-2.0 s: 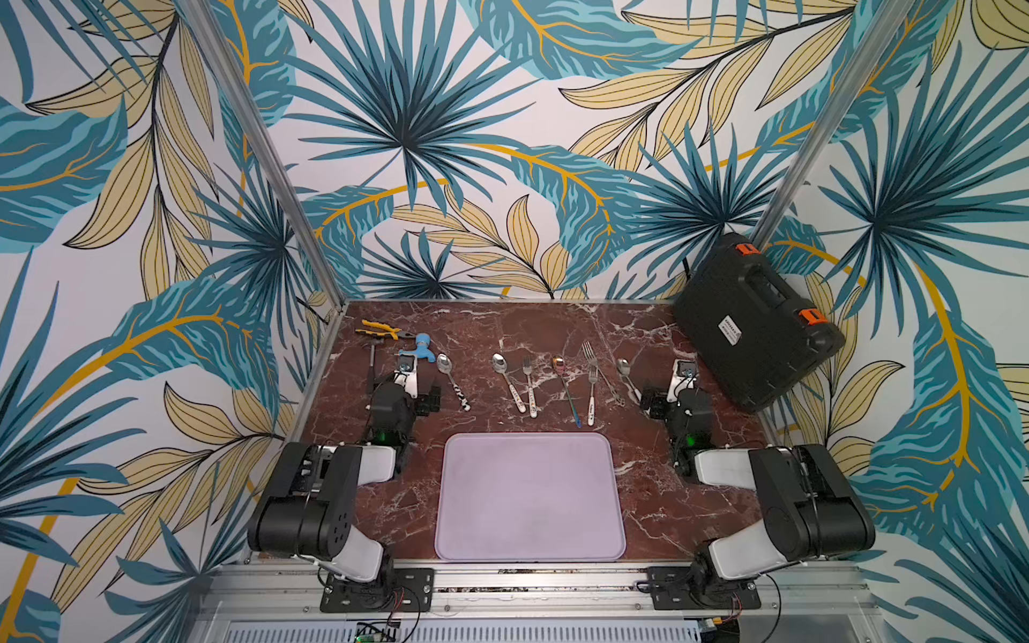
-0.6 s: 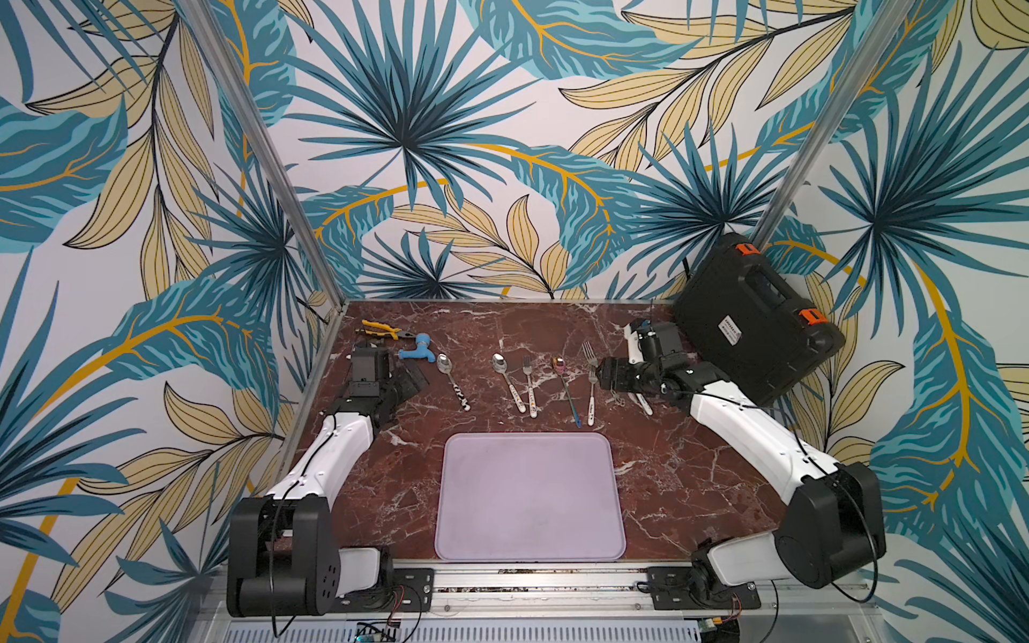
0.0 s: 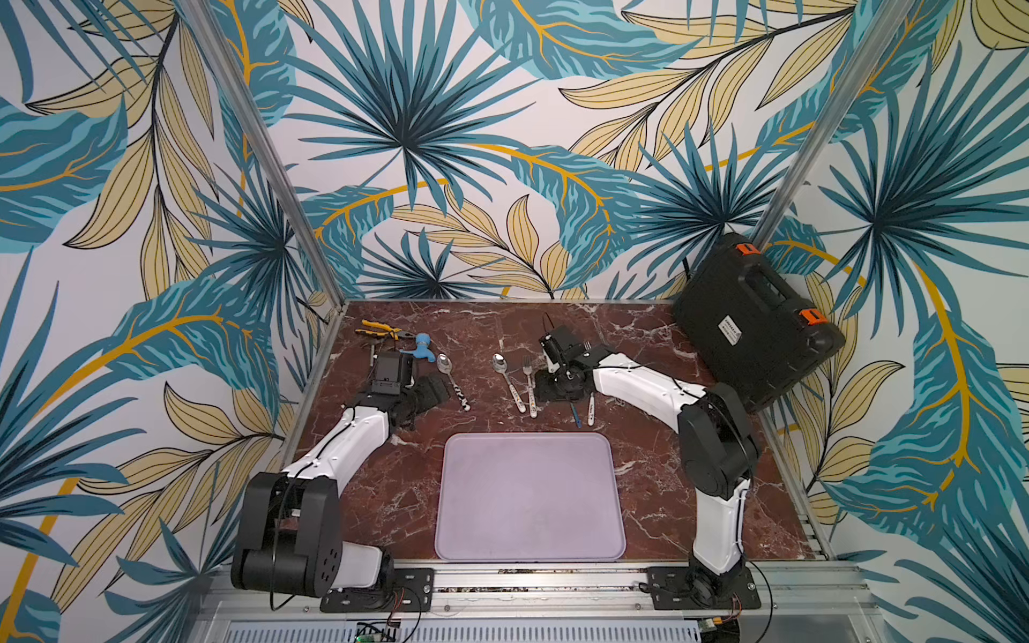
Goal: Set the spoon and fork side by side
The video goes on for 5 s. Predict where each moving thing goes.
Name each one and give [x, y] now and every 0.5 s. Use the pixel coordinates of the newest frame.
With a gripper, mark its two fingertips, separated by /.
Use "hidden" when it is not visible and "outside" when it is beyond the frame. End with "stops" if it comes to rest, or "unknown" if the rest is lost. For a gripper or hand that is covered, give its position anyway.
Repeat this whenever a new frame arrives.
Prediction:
fork with cream patterned handle: [529, 389] [529, 389] [531, 389] [534, 389] [535, 392] hidden [478, 473] [466, 481] [457, 488] stops
left gripper: [437, 376]/[450, 394] [437, 376]/[450, 394] [437, 375]/[450, 393] [437, 375]/[450, 392] [437, 375]/[450, 392] [434, 378]/[447, 396] [427, 380]/[441, 399] [419, 381]/[434, 401] stops
right gripper: [535, 394]/[547, 389] [526, 397]/[540, 395] [528, 399]/[539, 398] [531, 400]/[539, 400] [532, 404]/[539, 404] [508, 435]/[514, 435] [480, 478]/[487, 478] [461, 501]/[468, 501] [452, 506]/[459, 506] [451, 506]/[460, 506] [458, 490]/[472, 490]

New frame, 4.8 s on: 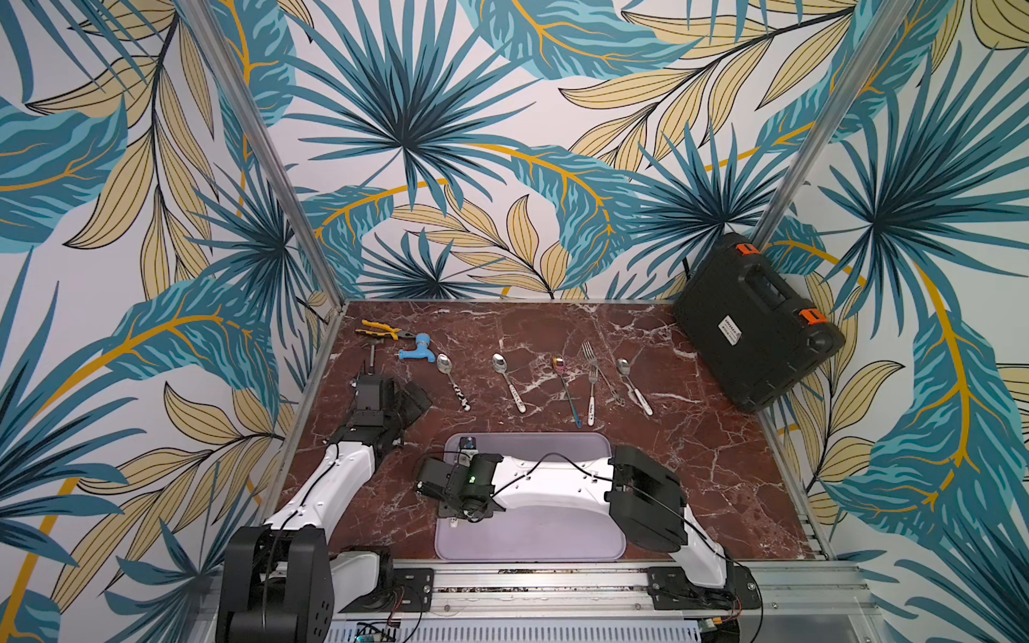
spoon with cream patterned handle: [508, 383] [508, 383] [508, 383] [508, 383] [509, 383] [511, 383] [513, 386] [511, 396] [501, 431] [490, 465] [479, 482]
right gripper: [449, 505]/[463, 505] [471, 468]/[486, 468] [500, 428]/[514, 425] [511, 403]/[526, 399] [510, 398]/[524, 393] [513, 398]/[522, 395] [516, 401]/[523, 399] [513, 411]/[519, 410] [501, 449]/[507, 448] [487, 485]/[494, 484] [476, 502]/[482, 502]

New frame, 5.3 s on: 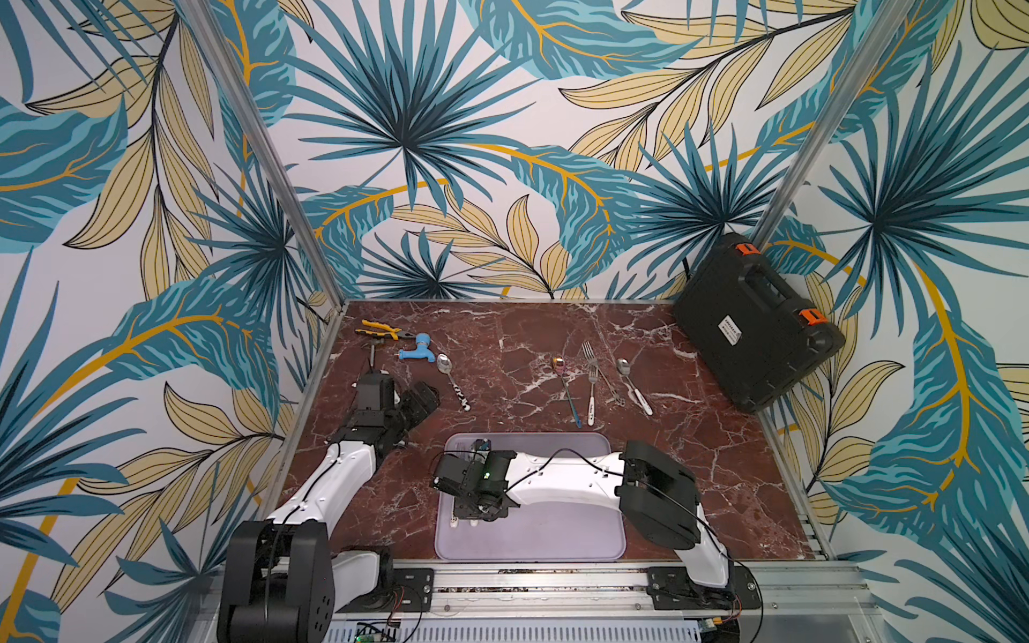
fork with white handle: [592, 394] [592, 394] [592, 394] [592, 394] [592, 394] [592, 394] [591, 394] [590, 393] [588, 388] [584, 387] [540, 434]
right gripper: [471, 506]/[478, 506] [465, 506]/[471, 506] [465, 504]/[479, 504] [486, 484]/[500, 484] [528, 430]/[542, 430] [564, 403]/[579, 403] [583, 398]/[596, 398] [585, 400]/[593, 400] [584, 396]/[591, 396] [581, 396]/[587, 396] [537, 448]/[543, 448]

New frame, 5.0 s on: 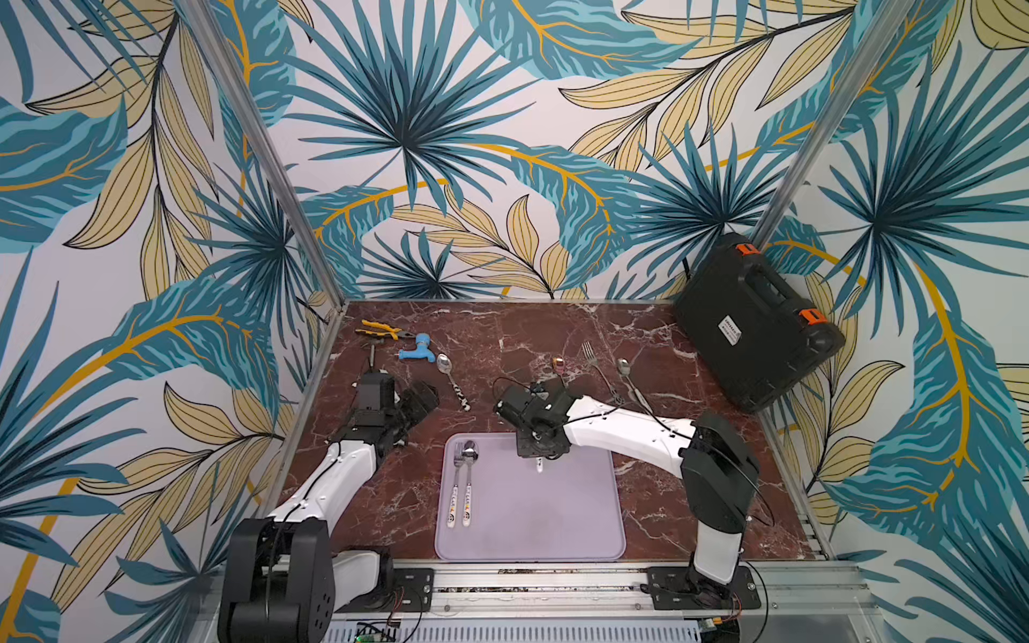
fork with white handle: [540, 434] [505, 468] [490, 476] stops
right gripper: [537, 448]/[543, 448] [502, 484]/[508, 484] [486, 492]/[492, 492] [486, 495]/[492, 495] [484, 498]/[498, 498] [488, 494]/[502, 494] [519, 455]/[534, 455] [566, 409]/[581, 409] [566, 392]/[581, 390] stops

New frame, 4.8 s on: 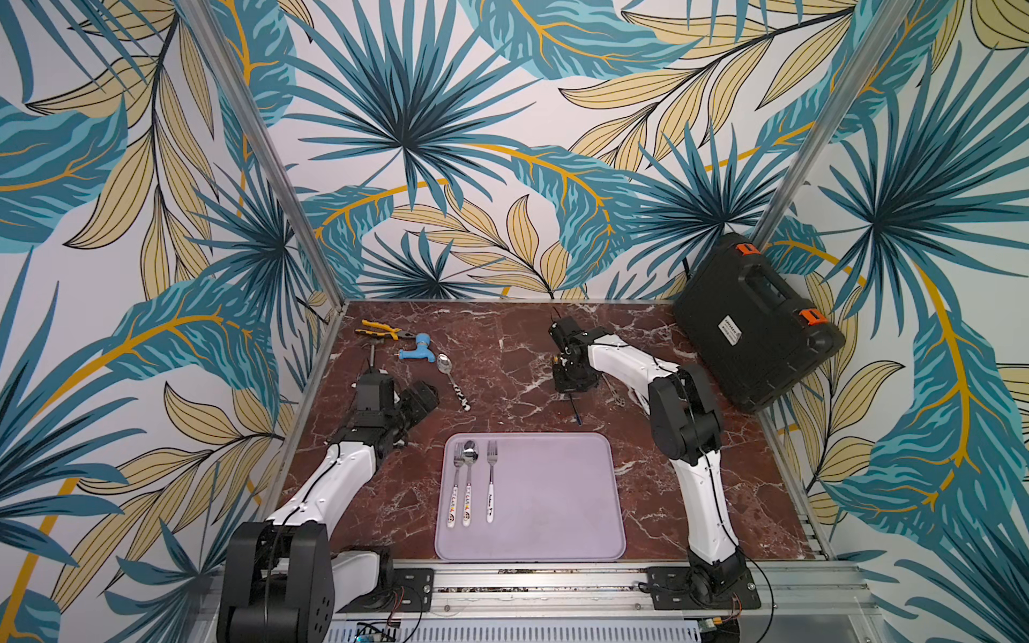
iridescent blue-purple spoon: [566, 389] [571, 386] [574, 382] [561, 412] [544, 446] [521, 479] [507, 489] stops
right gripper: [563, 389]/[574, 387] [568, 386]/[574, 385] [571, 382]/[578, 381] [558, 413]/[564, 411] [541, 449]/[547, 448] [519, 484]/[525, 484] [504, 492]/[511, 492] [501, 490]/[508, 490] [502, 487]/[510, 488] stops

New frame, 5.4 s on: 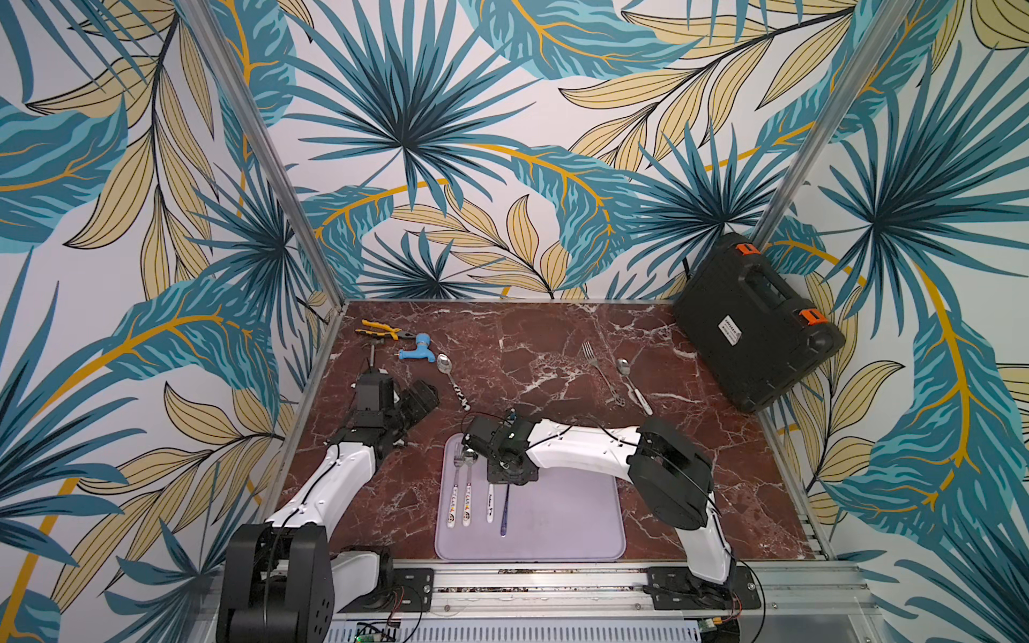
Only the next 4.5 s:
iridescent blue-purple spoon: [510, 487] [516, 483] [505, 458] [508, 421] [515, 412] [529, 405] [532, 402] [530, 402] stops
left gripper: [426, 383]/[439, 399] [426, 381]/[439, 397] [450, 390]/[458, 403] [489, 413]/[491, 421] [515, 426]/[515, 432] [521, 429]/[521, 434] [533, 431]/[533, 436] [541, 433]/[541, 438] [537, 434]/[537, 439] [534, 439]/[534, 444]
right gripper: [505, 481]/[514, 481] [513, 478]/[519, 478] [502, 447]/[504, 443] [505, 405]/[506, 401] [512, 397]/[513, 391] [526, 388]/[527, 383] [529, 385]/[531, 380] [526, 387]/[528, 381] [523, 394]/[525, 387] [511, 405]/[516, 397]

